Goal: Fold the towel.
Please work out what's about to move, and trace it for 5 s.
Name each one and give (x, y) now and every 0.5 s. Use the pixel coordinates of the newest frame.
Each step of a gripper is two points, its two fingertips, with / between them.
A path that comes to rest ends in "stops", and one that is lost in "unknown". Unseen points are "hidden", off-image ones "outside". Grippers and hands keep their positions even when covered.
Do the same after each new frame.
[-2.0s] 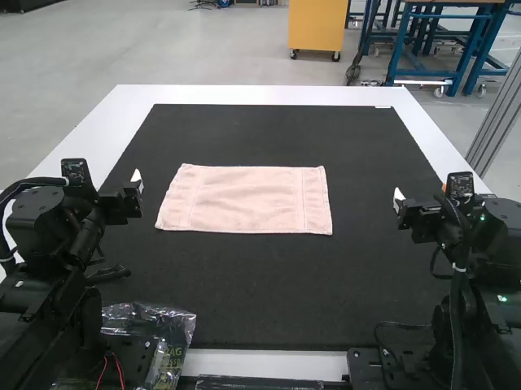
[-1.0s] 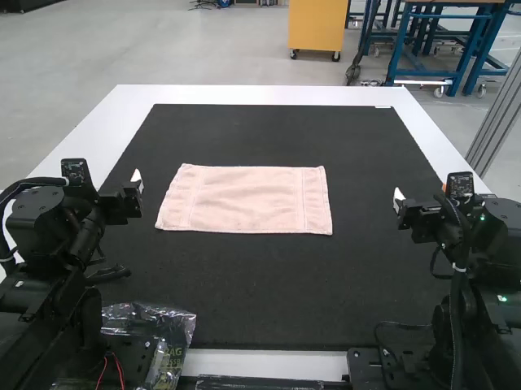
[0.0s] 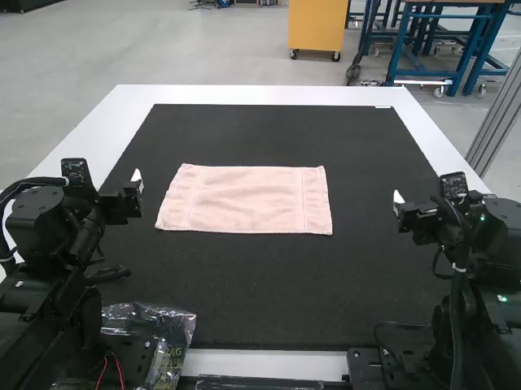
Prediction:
robot's left gripper: (92, 177)/(137, 172) (68, 143)/(122, 146) (64, 79)/(121, 84) (104, 124)/(146, 123) (122, 172)/(157, 170) (144, 185)/(174, 183) (157, 173)/(185, 173) (159, 175)/(186, 176) (162, 177)/(182, 177) (175, 176)/(175, 176) (172, 163)/(172, 163)
robot's right gripper: (398, 192)/(444, 180) (418, 165)/(471, 145) (434, 85)/(491, 73) (385, 156)/(420, 161) (340, 164)/(371, 163) (327, 173)/(354, 171) (321, 175)/(347, 173) (309, 177)/(334, 174) (311, 181)/(329, 177) (320, 178)/(320, 178) (320, 164)/(320, 164)

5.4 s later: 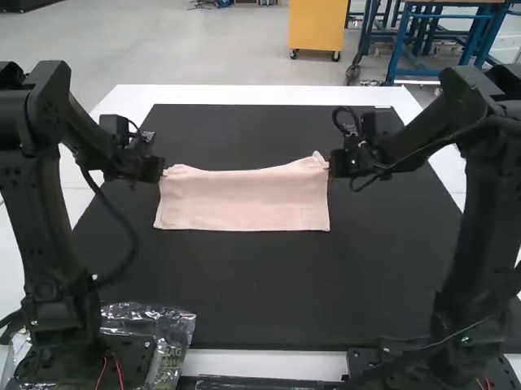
pink towel: (244, 197) (243, 202) (243, 212) (243, 214) (243, 214) (249, 214) (255, 214) (249, 213) (244, 212) (238, 211) (232, 211)
robot's left gripper: (166, 173)/(166, 173) (159, 178)/(159, 178) (156, 202)/(156, 202) (136, 214)/(168, 220) (122, 186)/(154, 186) (121, 180)/(153, 179) (116, 180)/(148, 178) (116, 178)/(148, 177) (115, 175)/(147, 175) (117, 186)/(150, 185) (117, 186)/(150, 186)
robot's right gripper: (325, 161)/(325, 161) (330, 173)/(330, 173) (334, 203)/(334, 203) (325, 215)/(348, 212) (314, 204)/(340, 201) (315, 209)/(335, 207) (334, 211)/(334, 211) (329, 190)/(329, 190) (265, 199)/(265, 199) (231, 200)/(231, 200) (216, 203)/(216, 203)

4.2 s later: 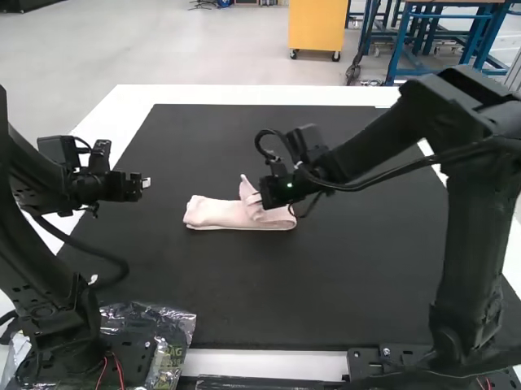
pink towel: (242, 211) (236, 211) (230, 210) stops
robot's left gripper: (116, 180)/(148, 180) (117, 186)/(150, 186) (117, 187)/(150, 186) (118, 193)/(151, 192) (118, 191)/(150, 190) (120, 187)/(152, 186) (120, 143)/(154, 141) (126, 72)/(164, 69) (70, 18)/(119, 14) outside/(59, 24) (47, 97)/(103, 93)
robot's right gripper: (247, 198)/(247, 198) (224, 200)/(224, 200) (208, 201)/(211, 200) (188, 194)/(199, 193) (213, 187)/(213, 187) (216, 209)/(216, 209) (217, 171)/(217, 171) (296, 17)/(325, 24) outside outside (436, 108)/(495, 105)

